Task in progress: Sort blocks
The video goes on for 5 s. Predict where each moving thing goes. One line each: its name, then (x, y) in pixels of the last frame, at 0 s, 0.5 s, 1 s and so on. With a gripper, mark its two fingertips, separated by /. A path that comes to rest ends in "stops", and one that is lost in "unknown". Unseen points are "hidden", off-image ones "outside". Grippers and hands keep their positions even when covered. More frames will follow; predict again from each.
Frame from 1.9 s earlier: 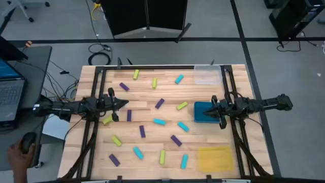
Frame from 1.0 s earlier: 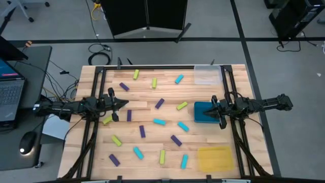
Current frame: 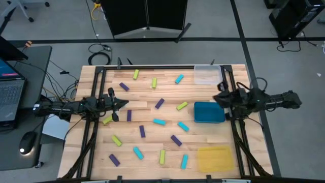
cyan block: (159, 121) (159, 121) (159, 121) (159, 121) (159, 121) (159, 121) (163, 120) (179, 113) (195, 109) (203, 110) hidden
robot's right gripper: (211, 97)/(210, 96) (172, 95)/(172, 94) (161, 108)/(161, 107) (162, 117)/(162, 116) (159, 127)/(160, 119) (159, 125)/(160, 118) (159, 122)/(160, 119) (168, 114)/(169, 110) (198, 112)/(200, 110) (202, 114)/(207, 108) (182, 116)/(186, 108)

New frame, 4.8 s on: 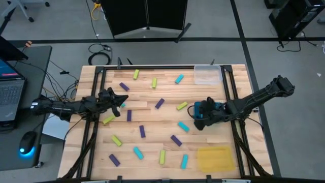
robot's left gripper: (129, 96)/(129, 97) (129, 97)/(129, 97) (129, 97)/(130, 97) (130, 98)/(130, 98) (131, 105)/(132, 108) (113, 114)/(115, 120) (111, 117)/(114, 122) (114, 115)/(117, 121) (111, 116)/(114, 121) (112, 118)/(114, 120) (127, 114)/(128, 117)
robot's right gripper: (190, 116)/(195, 109) (180, 112)/(181, 103) (182, 112)/(181, 103) (179, 111)/(178, 102) (171, 99)/(172, 89) (173, 99)/(174, 89) (174, 100)/(175, 89) (173, 99)/(174, 89) (173, 99)/(174, 89) (172, 100)/(173, 90) (177, 97)/(178, 86)

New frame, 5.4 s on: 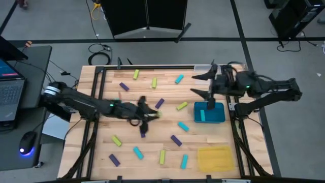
lime green block: (158, 115) (193, 139) (207, 156) (208, 162) stops
robot's left gripper: (161, 114)/(161, 118) (200, 139)/(199, 142) (211, 158)/(209, 161) (213, 153)/(208, 162) (209, 143)/(207, 147) (170, 112)/(170, 113) (135, 96)/(135, 98) stops
robot's right gripper: (191, 89)/(193, 77) (202, 84)/(202, 71) (202, 84)/(203, 71) (201, 84)/(202, 72) (200, 85)/(201, 73) (182, 96)/(183, 85) (173, 126)/(173, 117) (175, 141)/(177, 131) (173, 142)/(176, 132) (173, 142)/(176, 134) (174, 140)/(176, 136)

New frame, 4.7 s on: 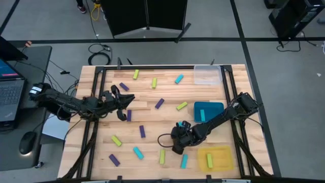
purple block: hidden hidden (181, 91) hidden hidden hidden hidden hidden (203, 76) stops
robot's left gripper: (134, 95)/(135, 97) (135, 96)/(136, 98) (135, 96)/(136, 98) (136, 97)/(136, 99) (136, 97)/(137, 99) (137, 99)/(138, 101) (130, 120)/(129, 125) (118, 133)/(115, 143) (119, 137)/(117, 146) (119, 138)/(117, 143) (121, 138)/(120, 141)
robot's right gripper: (174, 140)/(176, 135) (173, 138)/(174, 134) (175, 100)/(178, 97) (198, 71)/(201, 69) (203, 64)/(210, 62) (186, 67)/(193, 62) (170, 93)/(173, 85) (168, 94)/(171, 87) (168, 94)/(171, 87) (166, 93)/(169, 85) (164, 93)/(167, 85)

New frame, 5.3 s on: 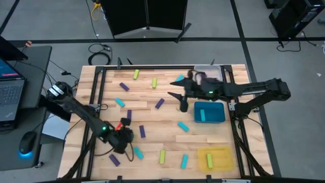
lime green block: hidden (185, 134) (198, 146) (206, 155) (206, 157) (206, 155) stops
robot's left gripper: (134, 133)/(134, 136) (176, 124)/(175, 128) (205, 146)/(203, 150) (209, 159)/(207, 162) (213, 150)/(208, 157) (208, 147)/(207, 147) (187, 125)/(187, 125) (151, 103)/(151, 104) (144, 101)/(144, 101) stops
robot's right gripper: (169, 93)/(171, 84) (191, 96)/(191, 85) (196, 96)/(196, 85) (195, 97)/(195, 87) (195, 98)/(195, 87) (194, 98)/(194, 88) (188, 95)/(190, 86) (176, 116)/(178, 109) (180, 127)/(183, 119) (181, 129)/(184, 121) (181, 127)/(182, 124)

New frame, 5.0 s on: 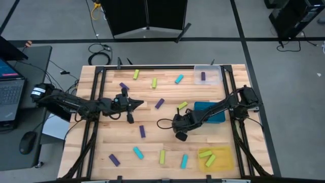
purple block: (159, 103) (159, 103) (159, 103) (159, 103) (159, 103) (159, 103) (160, 103) (160, 103) (171, 97) (190, 78) (201, 69)
robot's left gripper: (144, 101)/(144, 102) (144, 101)/(144, 102) (144, 102)/(144, 102) (144, 101)/(144, 101) (152, 98)/(155, 102) (158, 98)/(162, 103) (158, 101)/(162, 108) (159, 103)/(160, 106) (169, 98)/(170, 101) (189, 77)/(191, 79) (198, 70)/(200, 71)
robot's right gripper: (181, 127)/(182, 124) (187, 112)/(189, 109) (204, 108)/(207, 104) (198, 106)/(206, 98) (191, 97)/(198, 89) (186, 98)/(193, 88) (185, 98)/(192, 89) (186, 97)/(192, 88) (183, 97)/(189, 87) (183, 93)/(189, 83) (183, 94)/(188, 83)

